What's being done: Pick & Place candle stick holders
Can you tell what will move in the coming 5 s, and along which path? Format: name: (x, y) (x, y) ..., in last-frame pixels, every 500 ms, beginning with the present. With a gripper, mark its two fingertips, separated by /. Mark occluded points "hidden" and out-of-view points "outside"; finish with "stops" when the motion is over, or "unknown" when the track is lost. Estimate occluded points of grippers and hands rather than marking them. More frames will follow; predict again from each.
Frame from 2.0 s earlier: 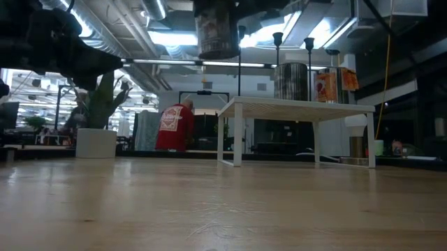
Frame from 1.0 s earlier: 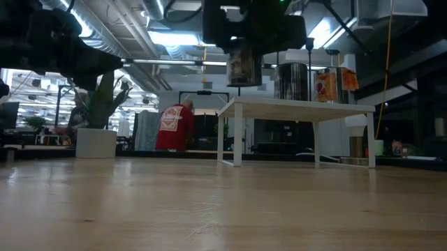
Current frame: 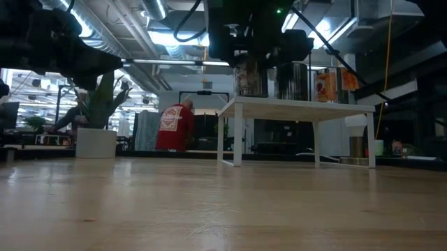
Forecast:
robot's right gripper: (234, 66)/(266, 67) (232, 65)/(267, 66) (231, 55)/(266, 56) (230, 39)/(265, 39) (221, 6)/(258, 10) (206, 5)/(246, 16) outside/(168, 10) outside outside outside outside/(232, 1)

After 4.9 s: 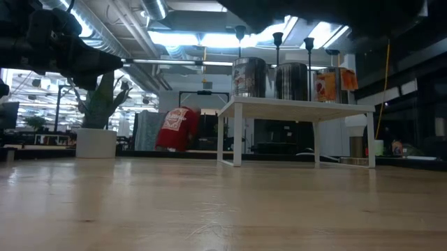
robot's right gripper: outside outside/(291, 23) (334, 38)/(316, 55) (332, 51)/(317, 64) (336, 45)/(323, 59) (342, 52)/(329, 66) (349, 58)/(336, 72) stops

